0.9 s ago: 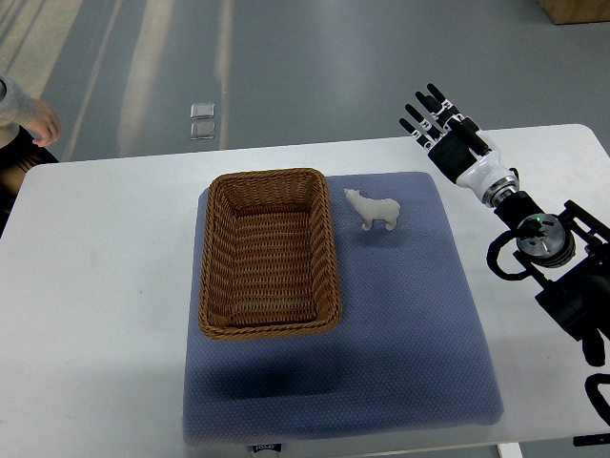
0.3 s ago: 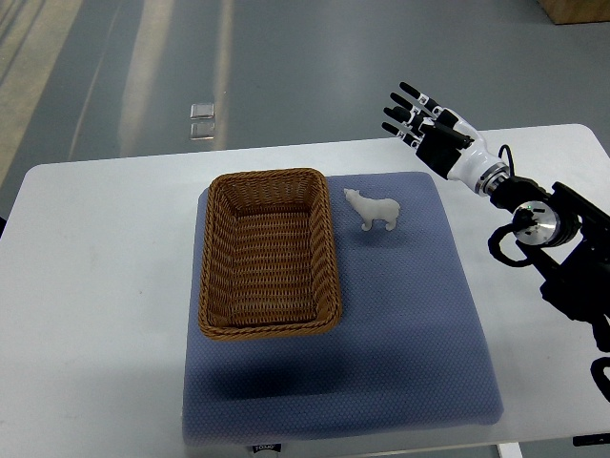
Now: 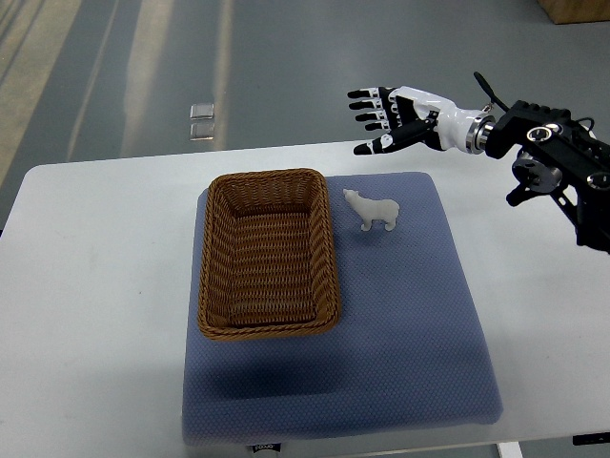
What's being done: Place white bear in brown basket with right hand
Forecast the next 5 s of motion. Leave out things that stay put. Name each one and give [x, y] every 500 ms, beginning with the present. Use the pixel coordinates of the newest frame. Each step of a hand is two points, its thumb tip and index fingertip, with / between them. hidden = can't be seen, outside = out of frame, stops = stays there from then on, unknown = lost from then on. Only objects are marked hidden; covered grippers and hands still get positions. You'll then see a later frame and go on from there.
white toy bear: [374, 209] [374, 209] [374, 209] [374, 209] [374, 209] [372, 195] [368, 140] [324, 112] [238, 195] [256, 233] [259, 239]
right robot hand: [356, 151]/[349, 94] [405, 166]/[373, 117] [385, 192]/[358, 142] [372, 213]/[349, 167] [371, 221]/[353, 185] [370, 205]/[358, 177] [367, 150]/[355, 121] [325, 122]/[309, 91] [239, 205]/[221, 177] [255, 244]/[241, 216] [264, 259]/[236, 210]

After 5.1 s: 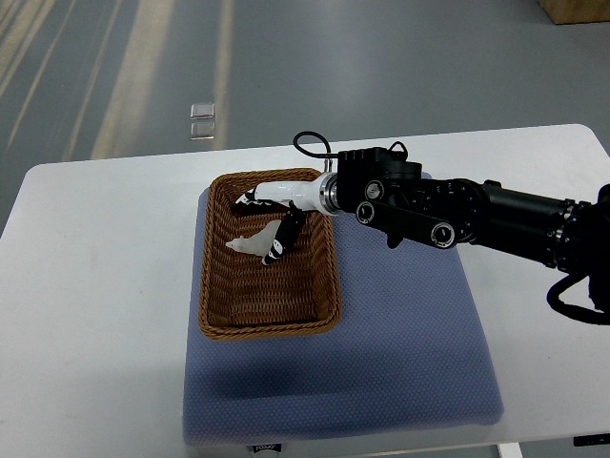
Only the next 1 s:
right robot hand: [266, 261]/[235, 209] [281, 137]/[269, 74] [400, 109]/[387, 72]

